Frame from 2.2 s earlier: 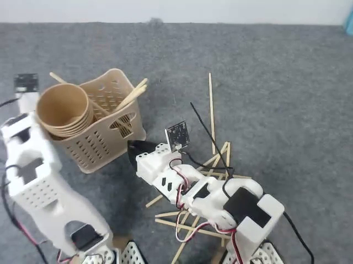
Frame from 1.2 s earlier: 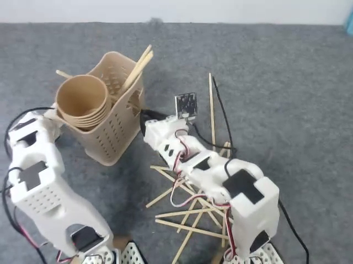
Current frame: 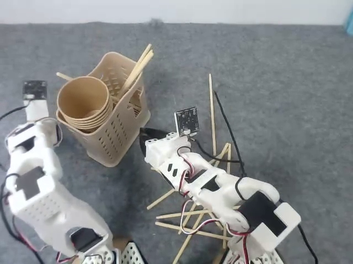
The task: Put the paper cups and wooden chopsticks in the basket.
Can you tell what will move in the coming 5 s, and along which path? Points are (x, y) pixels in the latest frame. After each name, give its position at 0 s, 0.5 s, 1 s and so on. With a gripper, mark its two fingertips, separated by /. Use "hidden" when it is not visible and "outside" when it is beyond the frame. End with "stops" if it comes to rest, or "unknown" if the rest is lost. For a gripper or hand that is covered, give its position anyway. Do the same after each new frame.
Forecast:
beige plastic basket: (104, 110) (104, 110) (112, 106) (133, 98) (152, 90) (143, 91) (137, 92) (140, 88) (152, 76) (160, 71) (159, 71)
stack of brown paper cups: (85, 104) (85, 104) (94, 99) (123, 91) (153, 82) (140, 83) (130, 83) (133, 78) (153, 61) (170, 54) (169, 54)
left gripper: (49, 127)/(53, 128) (54, 147)/(58, 146) (78, 141)/(82, 141) (106, 135)/(109, 136) (127, 129)/(130, 131) (98, 125)/(101, 128) (73, 122)/(77, 125) (73, 122)/(77, 126) (72, 123)/(76, 126) (71, 121)/(75, 125) (78, 113)/(82, 116)
right gripper: (140, 129)/(143, 128) (139, 131)/(142, 130) (142, 131)/(145, 130) (154, 124)/(157, 123) (170, 116)/(173, 115) (150, 139)/(152, 137) (135, 153)/(137, 151) (146, 131)/(149, 130) (172, 109)/(174, 107) (187, 94)/(190, 93) (169, 108)/(172, 107)

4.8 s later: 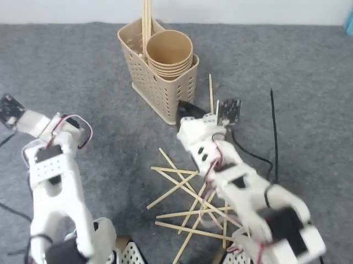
beige plastic basket: (159, 71) (159, 71) (161, 69) (163, 67) (165, 64) (167, 59) (168, 57) (168, 57) (168, 57) (168, 58) (169, 62)
stack of brown paper cups: (169, 54) (169, 54) (172, 52) (175, 49) (179, 46) (185, 38) (186, 34) (186, 34) (186, 34) (187, 36) (189, 40)
left gripper: (71, 119)/(74, 123) (88, 102)/(92, 106) (105, 93)/(109, 96) (122, 83)/(125, 86) (134, 76)/(138, 79) (128, 81)/(131, 83) (104, 89)/(109, 91) (92, 48)/(101, 54) (118, 34)/(131, 39) (127, 37)/(137, 40) (131, 43)/(136, 45)
right gripper: (178, 102)/(181, 101) (156, 118)/(159, 117) (161, 114)/(164, 113) (167, 109)/(170, 108) (173, 104)/(177, 102) (184, 95)/(187, 94) (186, 92)/(189, 91) (186, 92)/(189, 91) (187, 93)/(190, 92) stops

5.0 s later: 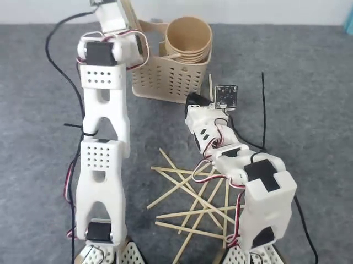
beige plastic basket: (169, 62) (155, 74) (141, 85) (135, 92) (135, 98) (129, 100) (126, 102) stops
stack of brown paper cups: (189, 40) (172, 53) (156, 67) (148, 75) (157, 83) (154, 77) (143, 73) stops
left gripper: (131, 43)/(136, 45) (117, 62)/(121, 64) (103, 80)/(107, 82) (96, 88)/(100, 89) (95, 85)/(100, 86) (86, 80)/(95, 82) (76, 76)/(96, 80) (50, 106)/(67, 106) (37, 134)/(50, 131) (44, 157)/(52, 157) (51, 177)/(55, 178)
right gripper: (189, 95)/(192, 94) (200, 97)/(204, 96) (212, 99)/(215, 98) (217, 100)/(220, 99) (217, 100)/(220, 99) (216, 100)/(219, 99) (214, 99)/(217, 98) (214, 99)/(217, 98) (214, 101)/(218, 100) (214, 104)/(221, 103) (212, 106)/(221, 105)

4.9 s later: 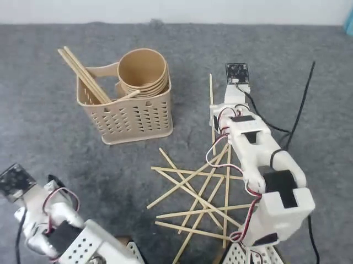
wooden chopstick: (212, 114) (212, 114) (212, 114) (212, 114) (212, 114) (212, 115) (211, 115) (198, 89) (129, 65) (61, 41) (60, 46)
left gripper: (50, 176)/(54, 177) (56, 181)/(60, 182) stops
right gripper: (214, 107)/(223, 106) (203, 103)/(216, 102) (201, 95)/(216, 94) (204, 91)/(217, 90) (207, 91)/(215, 90) (207, 95)/(211, 95) (205, 96)/(209, 96) (191, 74)/(196, 73) (111, 46)/(116, 42) (31, 17)/(37, 12) (47, 31)/(53, 25)

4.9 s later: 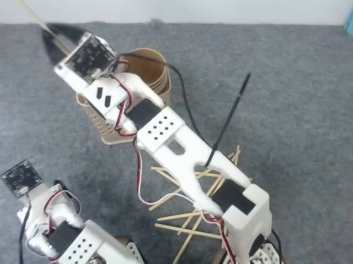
wooden chopstick: (56, 40) (78, 73) (87, 87) stops
wooden chopstick: (231, 196) (231, 196) (231, 196) (231, 196) (231, 196) (231, 196) (231, 196) (228, 195) (233, 198) (240, 174) (237, 153)
wooden chopstick: (191, 182) (191, 182) (191, 182) (191, 182) (190, 182) (191, 182) (192, 181) (183, 167) (179, 169) (178, 167) (179, 171)
wooden chopstick: (201, 173) (201, 173) (201, 173) (201, 173) (201, 173) (201, 173) (203, 168) (205, 158) stops
right gripper: (42, 29)/(47, 24) (64, 39)/(75, 28) (127, 82)/(141, 73) (197, 137)/(212, 132) (222, 162)/(235, 160) (223, 166)/(236, 165) (232, 163)/(243, 164) (229, 147)/(240, 148) (242, 160)/(246, 161) (254, 139)/(258, 141) (248, 119)/(254, 121)

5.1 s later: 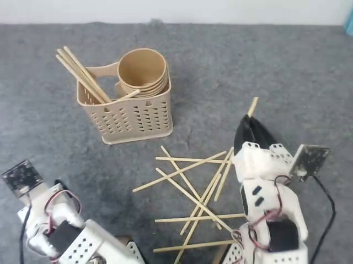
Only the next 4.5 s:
wooden chopstick: (236, 148) (238, 119) (163, 79) (88, 38) (56, 33) hidden (89, 84) stops
left gripper: (56, 181)/(60, 182) (56, 181)/(60, 182) (56, 181)/(60, 182) (57, 182)/(61, 182) (57, 182)/(61, 183) (57, 182)/(61, 183) (57, 182)/(61, 183) (58, 182)/(62, 183) (61, 184)/(65, 185) (64, 184)/(68, 184)
right gripper: (247, 115)/(252, 117) (227, 101)/(235, 98) (145, 61)/(152, 57) (63, 20)/(69, 16) (24, 7)/(31, 2) (35, 18)/(47, 9) (109, 28)/(124, 21) (183, 52)/(198, 48) (219, 152)/(234, 149) (250, 168)/(265, 167)

